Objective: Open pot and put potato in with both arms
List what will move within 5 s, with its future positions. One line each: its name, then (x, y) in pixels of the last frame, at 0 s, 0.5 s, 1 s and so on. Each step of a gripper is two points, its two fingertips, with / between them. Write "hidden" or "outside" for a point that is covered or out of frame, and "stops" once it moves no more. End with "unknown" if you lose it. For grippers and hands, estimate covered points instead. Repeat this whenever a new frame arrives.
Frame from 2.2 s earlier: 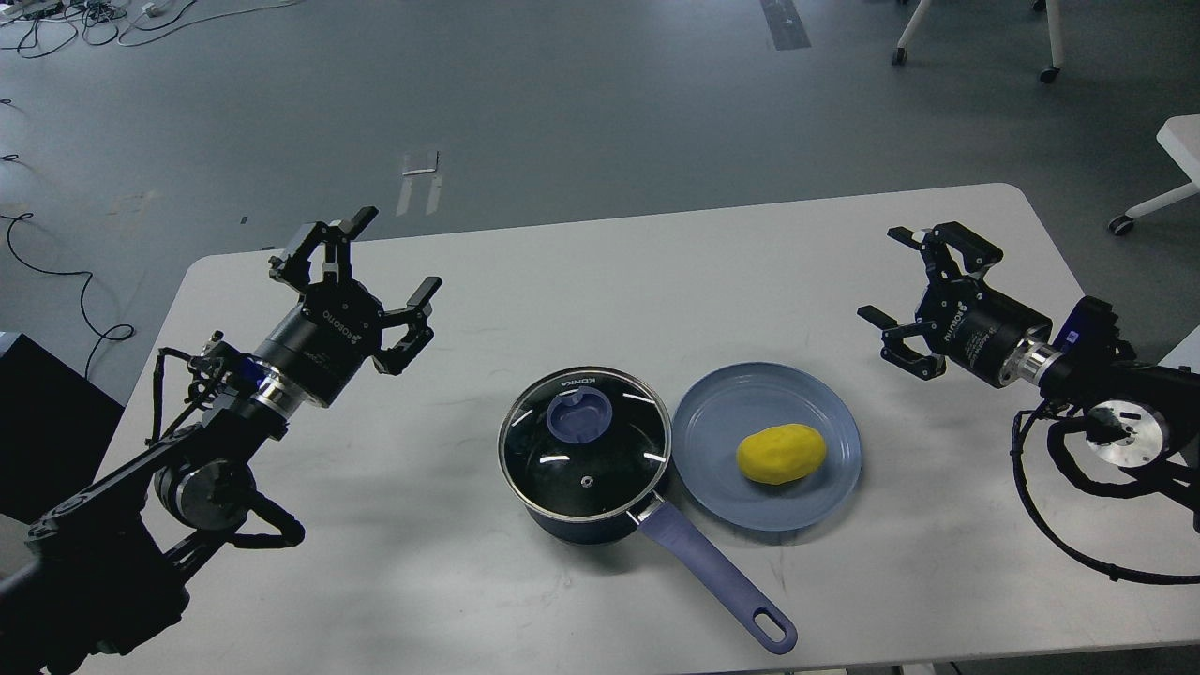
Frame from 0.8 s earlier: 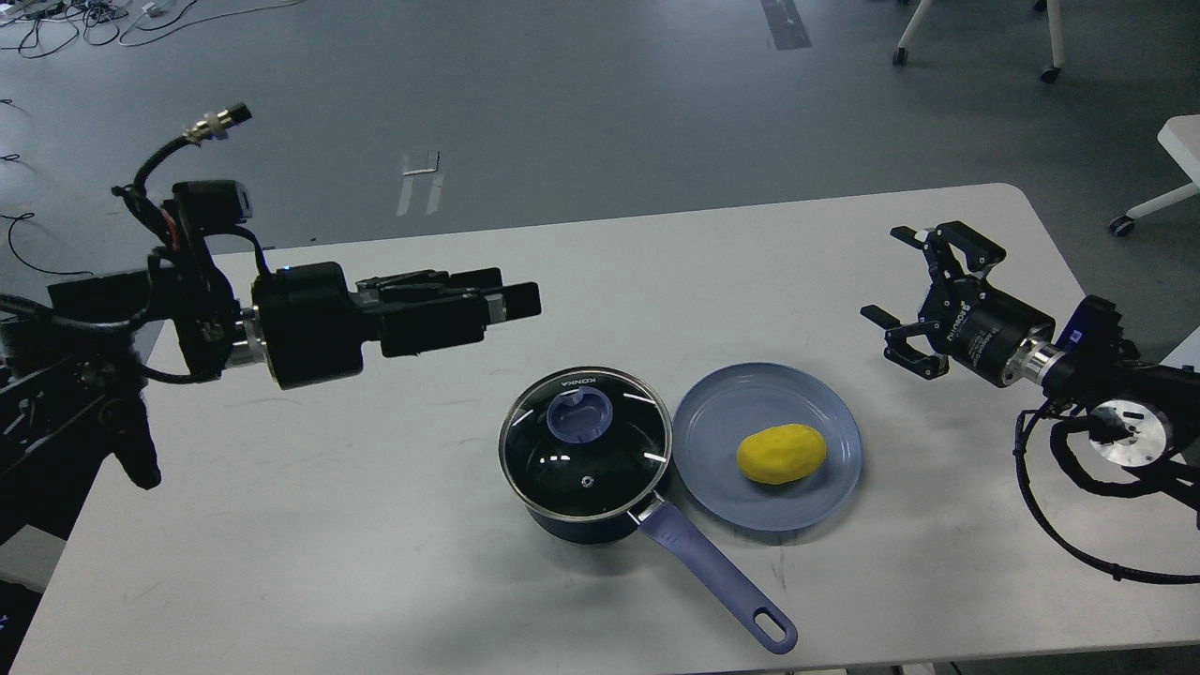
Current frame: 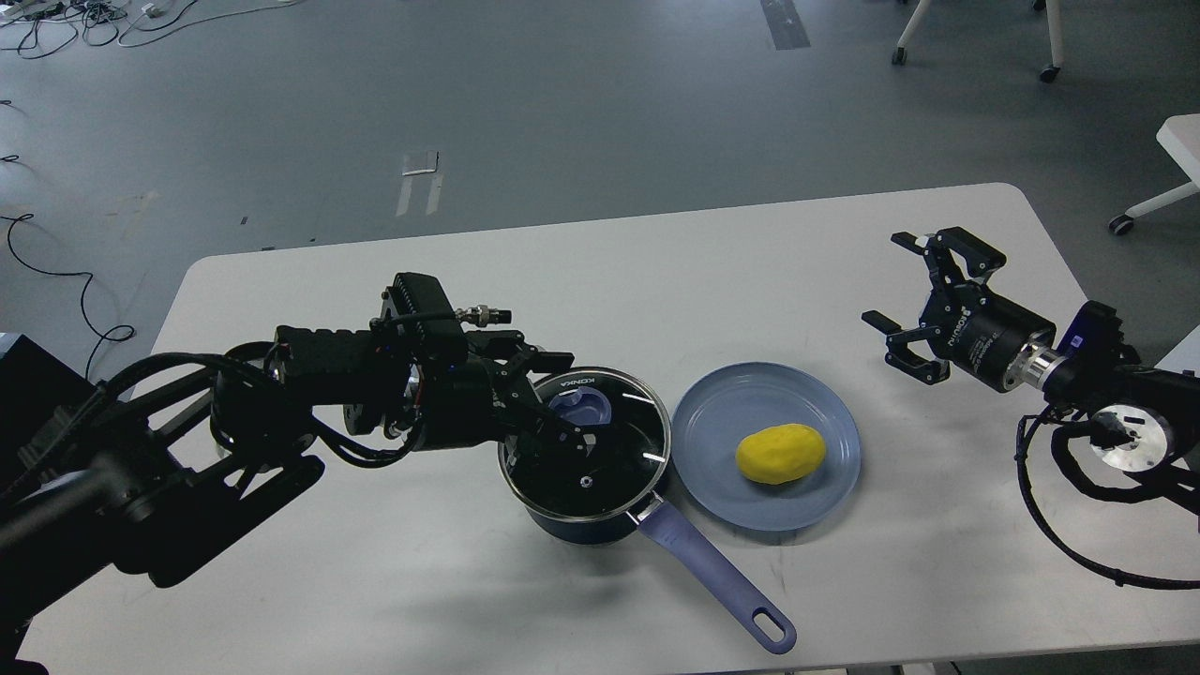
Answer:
glass lid with blue knob: (585, 443) (585, 443) (585, 443) (532, 406) (376, 391) (314, 447) (309, 476) stops
robot's left gripper: (618, 443)/(580, 377) (616, 453)/(578, 390) (616, 451)/(597, 418) (575, 396)/(563, 375) (393, 389)/(377, 369) (330, 437)/(310, 421) (332, 461)/(308, 449) (340, 470)/(287, 448) (332, 369)/(280, 366) (292, 102)/(327, 181) (231, 24)/(300, 114)
robot's right gripper: (893, 239)/(863, 312) (893, 241)/(863, 314) (895, 243)/(865, 315) (895, 244)/(865, 316) (894, 244)/(865, 317) (897, 242)/(867, 315) (898, 241)/(868, 313) (898, 241)/(868, 314) (895, 228)/(875, 302) (792, 238)/(834, 262) (818, 404)/(849, 341)

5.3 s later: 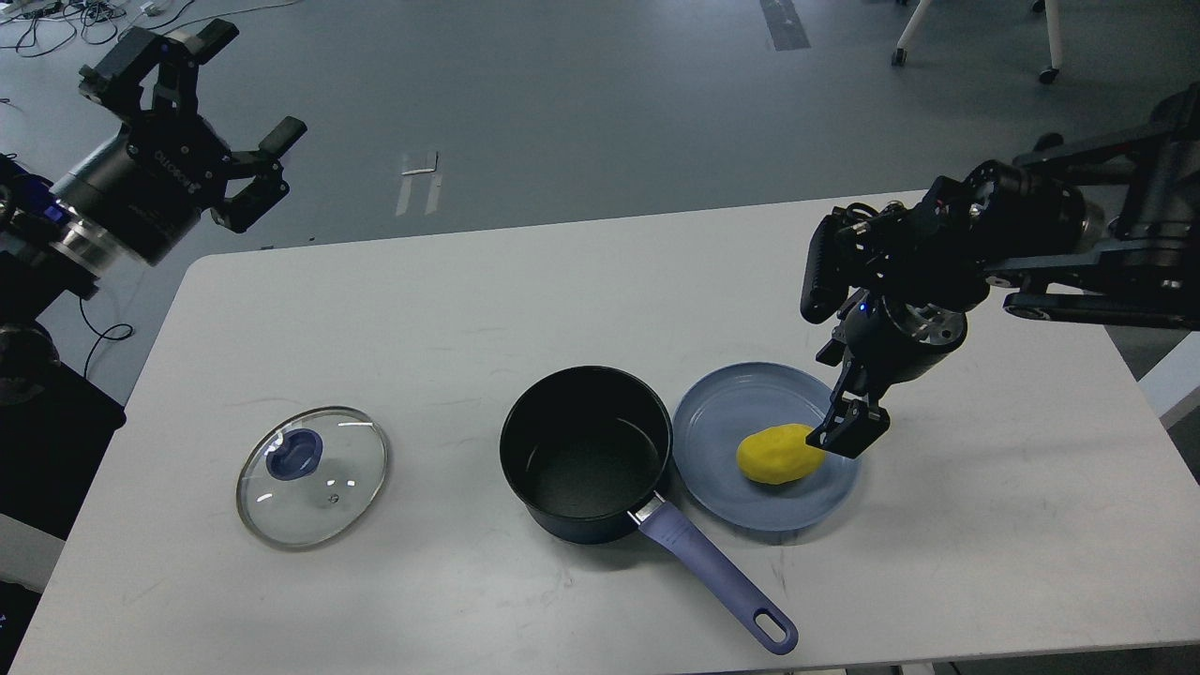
yellow potato: (780, 454) (780, 454) (780, 452) (774, 430) (683, 383) (575, 381) (577, 406) (578, 409) (565, 462) (596, 486) (595, 489)
robot's left gripper: (226, 23)/(296, 113) (224, 22)/(296, 112) (230, 23)/(302, 113) (222, 15)/(296, 105) (220, 12)/(295, 102) (218, 3)/(296, 95) (218, 3)/(296, 95) (215, 3)/(293, 94) (215, 3)/(293, 95) (231, 30)/(305, 118) (294, 134)/(357, 207)
robot's right gripper: (819, 451)/(828, 375) (794, 489)/(797, 414) (776, 491)/(776, 432) (769, 438)/(770, 427) (657, 343)/(660, 330) (570, 399)/(573, 385) (581, 431)/(587, 415) (576, 449)/(597, 396) (563, 444)/(592, 382) (613, 193)/(667, 199) (833, 105)/(810, 184)

